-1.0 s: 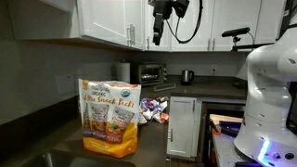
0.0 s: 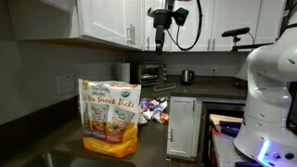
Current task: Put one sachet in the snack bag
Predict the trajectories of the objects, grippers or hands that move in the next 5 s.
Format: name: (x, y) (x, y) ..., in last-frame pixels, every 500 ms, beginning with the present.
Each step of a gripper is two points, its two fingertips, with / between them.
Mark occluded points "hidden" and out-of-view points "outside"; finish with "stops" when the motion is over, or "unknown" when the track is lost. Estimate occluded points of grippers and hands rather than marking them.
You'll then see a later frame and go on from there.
orange and white sachet: (161, 118) (161, 118) (161, 118) (161, 118) (161, 118) (161, 112) (161, 104) (158, 88) (153, 70) (143, 62) (130, 63)
gripper: (160, 55)/(158, 54) (162, 80)/(161, 84) (159, 97)/(158, 105) (164, 107)/(163, 116) (162, 114)/(160, 123) (158, 117)/(157, 122) (158, 108)/(158, 110) (156, 87)/(156, 88) (152, 71)/(152, 71) (143, 63)/(143, 63) (126, 63)/(126, 63)

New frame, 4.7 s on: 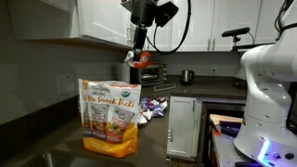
orange and white sachet: (138, 59) (123, 66) (114, 75) (110, 79) (112, 76) (116, 71) (119, 67) (115, 72) (112, 80) (110, 87) hidden
gripper: (136, 62)/(136, 61) (120, 67)/(120, 67) (111, 76)/(111, 77) (107, 80)/(106, 81) (115, 71)/(114, 75) (122, 66)/(121, 70) (117, 66)/(117, 69) (113, 69)/(112, 73) (109, 77)/(106, 83) (108, 82)/(106, 89) (111, 87)/(108, 94)

